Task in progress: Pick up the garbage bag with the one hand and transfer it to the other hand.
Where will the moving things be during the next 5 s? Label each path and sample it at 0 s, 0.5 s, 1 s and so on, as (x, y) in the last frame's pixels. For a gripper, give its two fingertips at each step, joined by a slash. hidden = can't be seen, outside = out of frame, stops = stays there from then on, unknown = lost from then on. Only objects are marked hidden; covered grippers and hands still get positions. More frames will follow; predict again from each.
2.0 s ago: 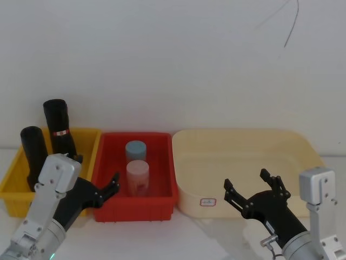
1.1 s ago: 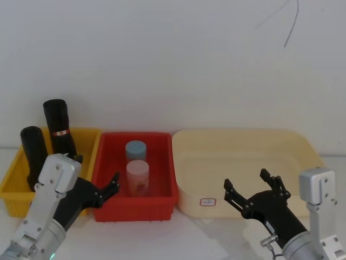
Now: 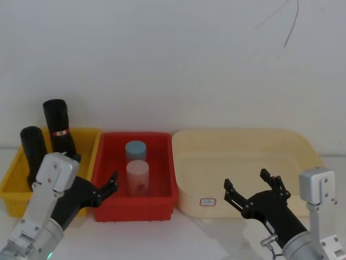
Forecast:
black garbage bag roll: (37, 159) (37, 159) (37, 159) (37, 159) (37, 159) (37, 159) (36, 159) (33, 158) (41, 136) (64, 90) (105, 77)
robot's left gripper: (80, 156)/(115, 173) (50, 153)/(87, 169) (28, 151)/(65, 166) (17, 146)/(53, 159) (11, 142)/(48, 155) (13, 135)/(50, 148) (19, 132)/(46, 141) (23, 132)/(42, 139) (33, 110)/(49, 116) (54, 62)/(68, 68) (99, 46)/(112, 52)
robot's right gripper: (227, 183)/(262, 172) (227, 183)/(262, 172) (227, 183)/(262, 172) (227, 183)/(262, 172) (227, 183)/(262, 172) (227, 183)/(262, 172) (227, 183)/(262, 172) (227, 183)/(262, 172) (227, 171)/(260, 160) (225, 152)/(255, 139) (213, 147)/(239, 129)

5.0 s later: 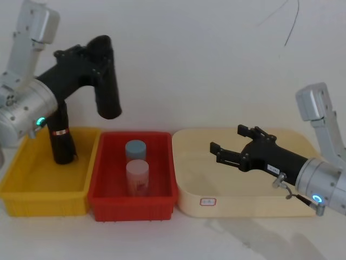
black garbage bag roll: (105, 77) (144, 94) (166, 102) (176, 106) (180, 107) (184, 108) (188, 109) (193, 109) (198, 108) (211, 109) (230, 127)
robot's left gripper: (99, 46)/(112, 52) (140, 61)/(153, 69) (164, 71)/(176, 78) (173, 73)/(186, 80) (177, 75)/(190, 81) (182, 76)/(194, 83) (186, 77)/(198, 84) (187, 78)/(199, 84) (183, 75)/(206, 87) (171, 72)/(203, 88) (135, 76)/(168, 89)
robot's right gripper: (213, 147)/(239, 129) (199, 140)/(226, 119) (182, 139)/(208, 117) (166, 142)/(191, 119) (170, 134)/(196, 114) (170, 127)/(197, 109) (171, 123)/(191, 109) (173, 121)/(188, 111) (176, 119)/(190, 110) (193, 119)/(208, 112) (220, 128)/(235, 122)

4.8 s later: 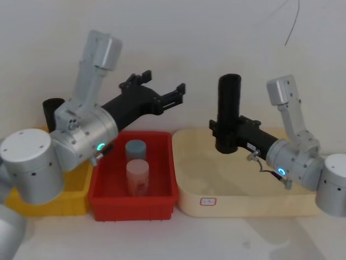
black garbage bag roll: (228, 114) (233, 146) (236, 165) stops
robot's left gripper: (152, 73)/(184, 87) (119, 79)/(152, 91) (109, 82)/(142, 93) (106, 82)/(140, 94) (105, 82)/(139, 94) (105, 83)/(138, 94) (92, 82)/(126, 93) (76, 83)/(112, 93) (71, 83)/(108, 94) stops
robot's right gripper: (211, 123)/(226, 116) (224, 135)/(244, 126) (226, 140)/(252, 129) (226, 139)/(252, 128) (200, 120)/(226, 104) (157, 122)/(181, 101) (126, 153)/(148, 133) (110, 174)/(131, 154) (107, 174)/(128, 154) (108, 171)/(129, 150) (112, 177)/(131, 154)

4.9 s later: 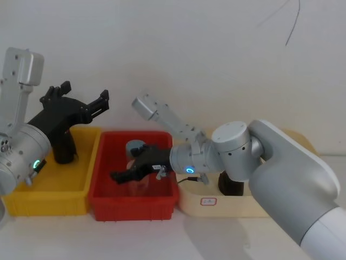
pink-lidded jar: (138, 178) (138, 178) (138, 178) (138, 178) (138, 177) (138, 177) (141, 160) (166, 130) (187, 164) (201, 181) (203, 183)
robot's right gripper: (111, 176)/(131, 154) (115, 177)/(134, 154) (119, 178)/(137, 154) (123, 180)/(141, 157) (124, 182)/(142, 160) (127, 178)/(139, 163) (130, 163)/(143, 148) (153, 125)/(169, 111) (180, 131)/(198, 117) (187, 143)/(210, 127) (184, 137)/(208, 120)

